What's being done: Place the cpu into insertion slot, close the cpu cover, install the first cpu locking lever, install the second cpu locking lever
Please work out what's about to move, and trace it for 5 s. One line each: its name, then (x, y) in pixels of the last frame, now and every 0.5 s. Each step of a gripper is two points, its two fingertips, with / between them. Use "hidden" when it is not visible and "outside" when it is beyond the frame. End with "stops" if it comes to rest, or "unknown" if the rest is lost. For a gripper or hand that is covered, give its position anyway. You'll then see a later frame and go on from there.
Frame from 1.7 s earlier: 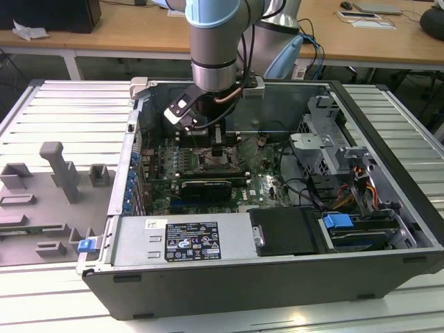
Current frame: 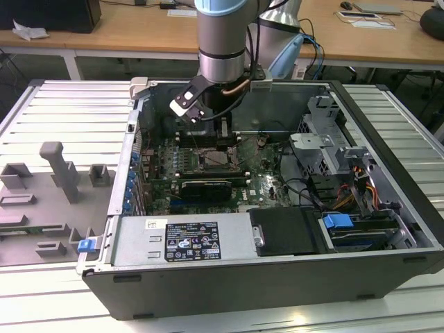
gripper: (222, 151)/(222, 151) (224, 144)/(224, 144) (228, 142)/(228, 142) (230, 139)/(230, 139) (234, 139)/(233, 139) (244, 140)/(244, 140) (249, 140)/(249, 140) (257, 141)/(257, 141) (260, 141)/(260, 141) (264, 142)/(264, 141) (266, 143)/(265, 142)

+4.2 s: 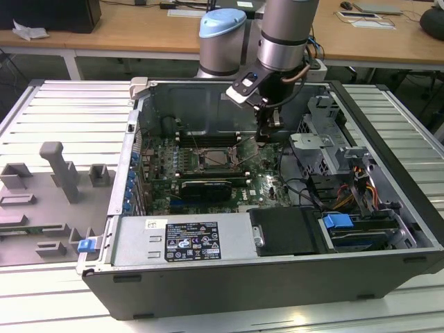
metal CPU cover: (245, 151) (245, 151) (244, 150) (242, 150) (240, 150) (238, 150) (236, 150) (228, 153) (220, 156) (217, 158) (217, 158)
second CPU locking lever: (213, 160) (213, 160) (213, 161) (213, 163) (213, 164) (212, 166) stops
gripper: (262, 141)/(262, 141) (265, 142)/(265, 142) (265, 144)/(265, 143) (265, 145)/(265, 145) (262, 143)/(262, 143) (256, 144)/(255, 143) (251, 144)/(251, 144) (244, 144)/(244, 144) (237, 146)/(237, 145) (231, 148)/(230, 148) (227, 149)/(227, 149)

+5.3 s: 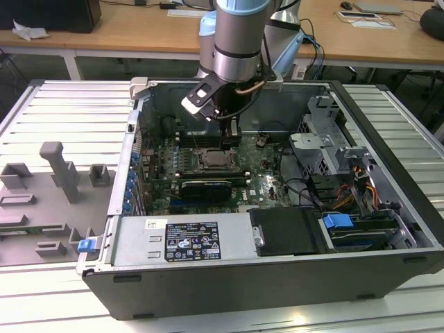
gripper: (225, 150)/(225, 149) (222, 150)/(222, 150) (219, 150)/(219, 150) (217, 150)/(217, 150) (216, 150)/(216, 150) (216, 150)/(216, 150) (216, 142)/(216, 142) (217, 139)/(217, 138) stops

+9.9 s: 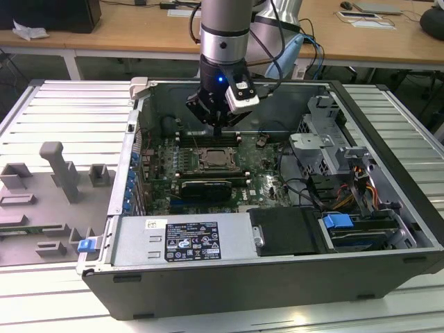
gripper: (218, 140)/(217, 140) (218, 140)/(217, 140) (218, 140)/(217, 140) (217, 140)/(217, 140) (208, 140)/(208, 140) (203, 141)/(202, 141) (194, 141)/(194, 141) (186, 141)/(186, 141) (185, 138)/(185, 138) (185, 133)/(184, 133) (188, 133)/(188, 133)

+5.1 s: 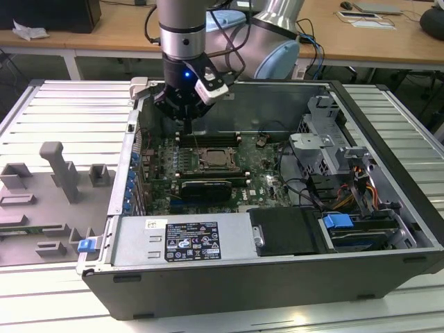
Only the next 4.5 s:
first CPU locking lever: (195, 139) (205, 140) (212, 142) stops
second CPU locking lever: (212, 169) (212, 167) (212, 164) (212, 163) stops
gripper: (190, 133)/(190, 133) (202, 134)/(202, 134) (202, 133)/(202, 133) (202, 133)/(202, 134) (203, 136)/(203, 136) (206, 138)/(205, 138) (209, 139)/(209, 139) (213, 139)/(212, 139) (215, 140)/(215, 140) (217, 141)/(217, 141)

